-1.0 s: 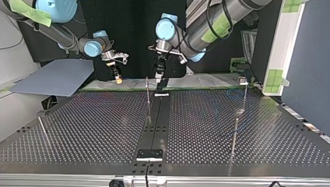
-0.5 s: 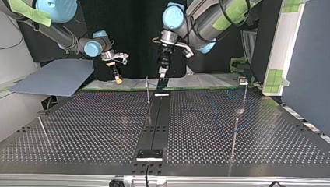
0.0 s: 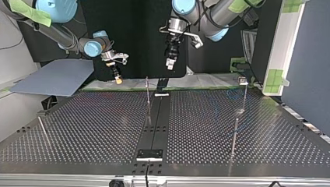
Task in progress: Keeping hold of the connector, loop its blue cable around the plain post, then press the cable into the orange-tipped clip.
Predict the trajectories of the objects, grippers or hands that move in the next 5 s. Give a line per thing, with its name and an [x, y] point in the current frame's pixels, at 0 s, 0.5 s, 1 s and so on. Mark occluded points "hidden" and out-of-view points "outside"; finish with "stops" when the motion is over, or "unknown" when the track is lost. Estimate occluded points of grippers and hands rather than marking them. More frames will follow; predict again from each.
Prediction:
robot's left gripper: [169, 67] [174, 61] stops

